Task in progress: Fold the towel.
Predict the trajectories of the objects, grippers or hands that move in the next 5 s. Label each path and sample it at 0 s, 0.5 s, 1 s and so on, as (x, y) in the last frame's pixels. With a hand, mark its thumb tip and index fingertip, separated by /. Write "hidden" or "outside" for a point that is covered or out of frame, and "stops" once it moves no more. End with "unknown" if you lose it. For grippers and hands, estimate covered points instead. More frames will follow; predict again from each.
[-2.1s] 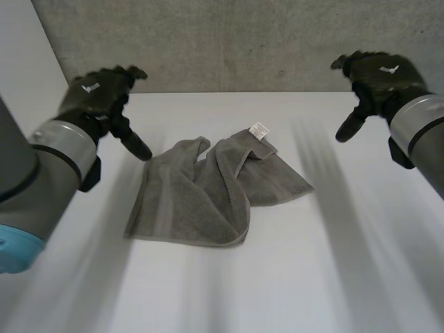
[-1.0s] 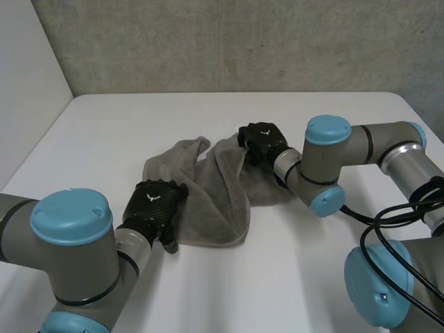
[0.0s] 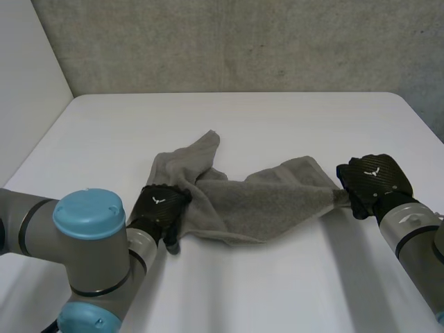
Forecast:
gray towel: (236, 196) (237, 196) (237, 195) (250, 148) (239, 195) (231, 233) (233, 235) (234, 223) (234, 162) (234, 166) (233, 69)
left robot hand: (174, 250)/(189, 197) (171, 234)/(182, 205) (165, 229)/(174, 206) (111, 136)/(123, 110) (123, 181)/(136, 139) (130, 225)/(143, 170) (118, 265)/(135, 204) (108, 259)/(128, 196) (70, 160)/(83, 119) (90, 144)/(107, 112) (89, 67)/(97, 40)
right robot hand: (357, 214)/(343, 189) (356, 218)/(342, 192) (355, 219)/(341, 194) (416, 127)/(398, 96) (372, 175)/(351, 148) (336, 215)/(315, 191) (338, 219)/(317, 195) (348, 206)/(328, 181) (395, 136)/(376, 109) (379, 130)/(356, 110) (378, 37)/(363, 23)

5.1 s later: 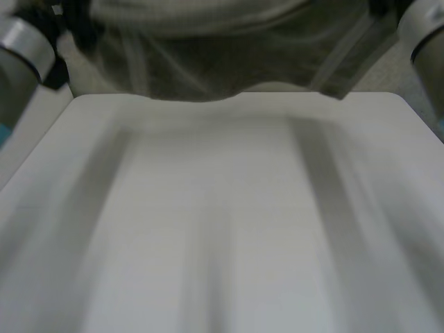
gray towel: (232, 43) (228, 128) (223, 195) (222, 195) (224, 193) (232, 196) (245, 204) (256, 210) (253, 207) (251, 204) (250, 203)
left robot hand: (87, 47)/(93, 21) (103, 158)/(115, 125) (111, 246)/(126, 209) (101, 245)/(118, 209) (107, 249)/(124, 218) (114, 241)/(130, 214) (119, 222)/(137, 199) (124, 210)/(144, 187) (127, 225)/(152, 188) (130, 240)/(159, 189) (119, 245)/(146, 200)
right robot hand: (379, 14)/(366, 0) (360, 141)/(340, 116) (344, 244)/(319, 209) (344, 244)/(319, 209) (347, 241)/(323, 206) (351, 227)/(327, 196) (355, 207)/(329, 182) (360, 195)/(332, 172) (367, 213)/(340, 179) (375, 232)/(347, 186) (386, 233)/(363, 193)

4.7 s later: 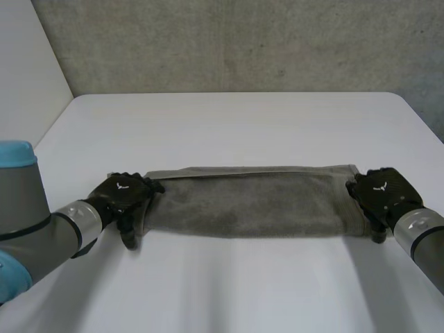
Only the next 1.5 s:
gray towel: (250, 203) (250, 203) (266, 206) (291, 212)
left robot hand: (131, 246)/(162, 189) (111, 244)/(135, 207) (105, 248)/(125, 220) (114, 255)/(136, 223)
right robot hand: (378, 239)/(350, 189) (392, 229)/(372, 196) (417, 214)/(405, 188) (443, 201)/(436, 171)

